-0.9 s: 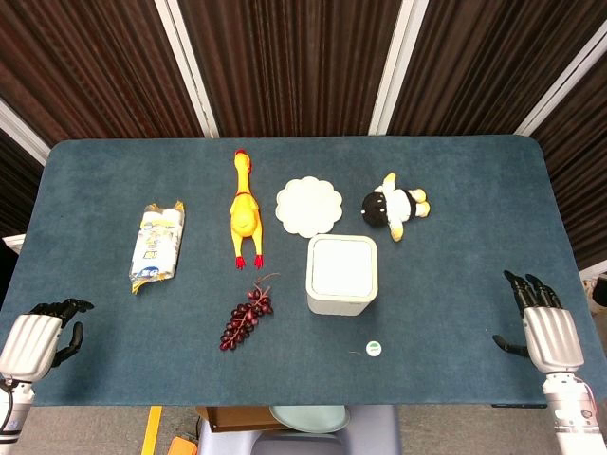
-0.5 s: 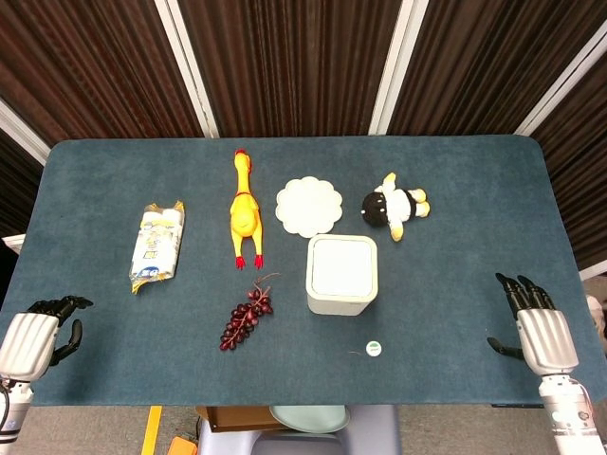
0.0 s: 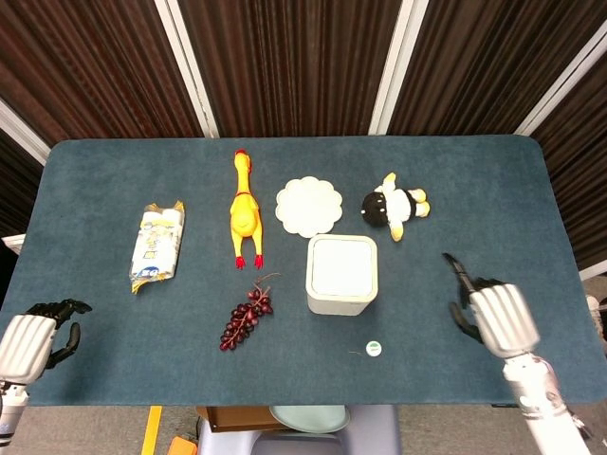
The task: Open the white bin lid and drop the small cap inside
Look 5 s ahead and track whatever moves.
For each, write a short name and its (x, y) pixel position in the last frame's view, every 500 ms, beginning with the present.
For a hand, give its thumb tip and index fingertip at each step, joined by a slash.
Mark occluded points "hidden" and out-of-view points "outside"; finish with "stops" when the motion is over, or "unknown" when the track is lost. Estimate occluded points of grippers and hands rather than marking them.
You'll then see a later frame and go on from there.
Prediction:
right robot hand: (451, 305)/(444, 254) (383, 282)/(367, 256) (351, 282)/(335, 265) (342, 283)/(326, 270) (340, 283)/(325, 271) (367, 264)/(352, 246) (420, 288)/(406, 271) (420, 330)/(409, 315) (408, 359)/(395, 332) (399, 370)/(384, 337) (393, 368)/(376, 334)

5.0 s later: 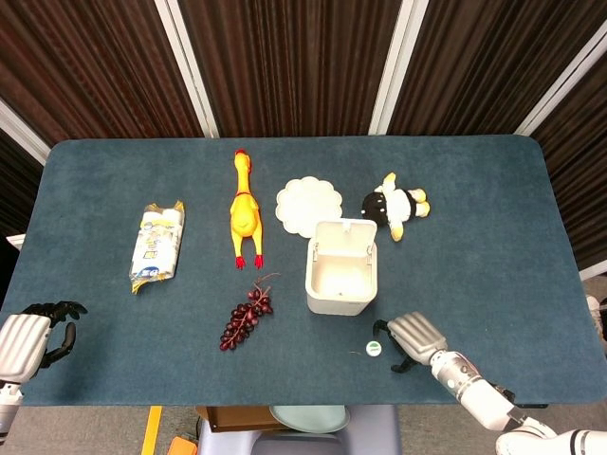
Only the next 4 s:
small white and green cap: (374, 349) (374, 349) (374, 349) (374, 349) (374, 328) (373, 298) (351, 279) (348, 291) (348, 295)
right robot hand: (393, 368)/(376, 334) (381, 360)/(368, 332) (380, 363)/(368, 338) (378, 359)/(369, 340) (377, 337)/(370, 319) (377, 307)/(370, 287) (353, 289)/(348, 267) (362, 292)/(355, 233) (467, 315)/(471, 269)

